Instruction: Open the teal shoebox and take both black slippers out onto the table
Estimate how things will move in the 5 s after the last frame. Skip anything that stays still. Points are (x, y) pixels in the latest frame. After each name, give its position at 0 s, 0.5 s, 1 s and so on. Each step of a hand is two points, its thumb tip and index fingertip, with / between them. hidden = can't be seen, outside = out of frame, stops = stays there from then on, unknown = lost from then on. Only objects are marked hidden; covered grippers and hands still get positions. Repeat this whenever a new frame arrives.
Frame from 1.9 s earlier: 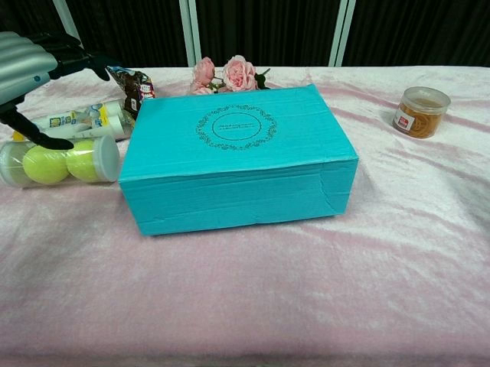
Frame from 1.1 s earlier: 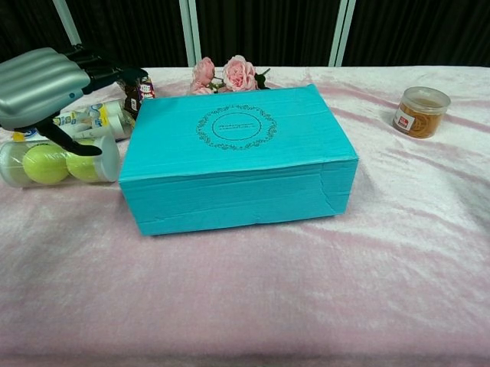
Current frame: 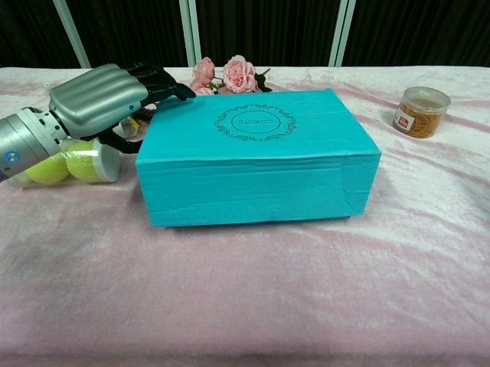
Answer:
teal shoebox: (256, 158) (269, 145) (254, 121) (250, 111) (247, 110) (248, 116) stops
left robot hand: (149, 145)/(195, 96) (147, 135)/(188, 74) (148, 106)/(171, 71) (149, 70)/(166, 75) (150, 35)/(162, 66) (135, 45)/(130, 41) (123, 70)/(118, 19) (174, 91)/(182, 32) (226, 108)/(240, 53) (244, 122)/(260, 65) (248, 130)/(268, 70)

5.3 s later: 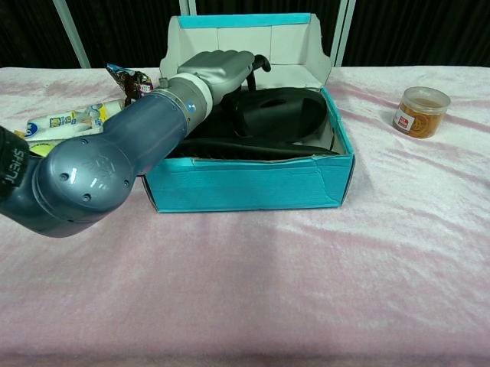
teal shoebox: (248, 118) (252, 121) (265, 119) (268, 117) (258, 122) (257, 130) stops
black slipper: (247, 117) (250, 121) (261, 119) (261, 110) (248, 115) (254, 99) (164, 52) (40, 69) (27, 100) (18, 114) (10, 119)
black slipper: (247, 161) (253, 162) (265, 161) (264, 155) (254, 161) (256, 176) stops
left robot hand: (243, 133)/(269, 70) (250, 129)/(271, 87) (267, 115)/(283, 87) (270, 99)/(283, 74) (258, 102)/(269, 79) (263, 84)/(272, 57) (165, 28)/(180, 9) outside outside outside outside

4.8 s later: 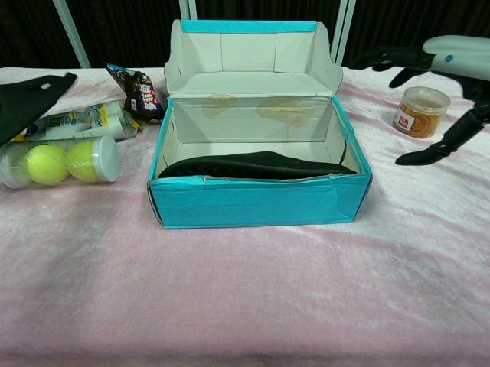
teal shoebox: (257, 130) (257, 130) (257, 130) (257, 130) (258, 131) (251, 132) (245, 124) (256, 121) (265, 126) stops
black slipper: (256, 176) (256, 176) (256, 176) (257, 177) (258, 177) (247, 171) (238, 135) (250, 119) (265, 117) (318, 50) (413, 80)
right robot hand: (397, 161)/(347, 66) (313, 177)/(269, 86) (289, 173)/(250, 92) (284, 180)/(246, 106) (295, 193)/(256, 139) (283, 186)/(255, 149) (284, 152)/(254, 110) (300, 136)/(266, 95) (310, 133)/(281, 91) (366, 76)/(341, 21) (462, 104)/(442, 51)

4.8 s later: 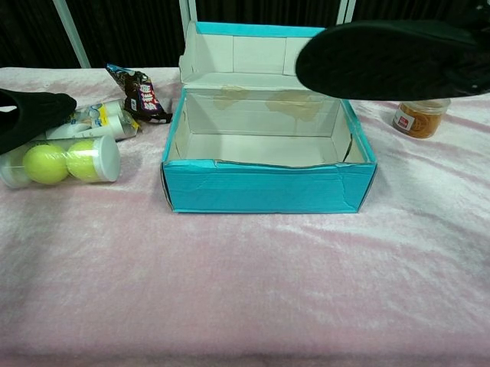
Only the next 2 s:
black slipper: (402, 60) (431, 110) (448, 144) (448, 152) (448, 152)
right robot hand: (453, 88)/(433, 31) (476, 129)/(455, 81) (488, 154)/(474, 102) (488, 157)/(483, 86) outside

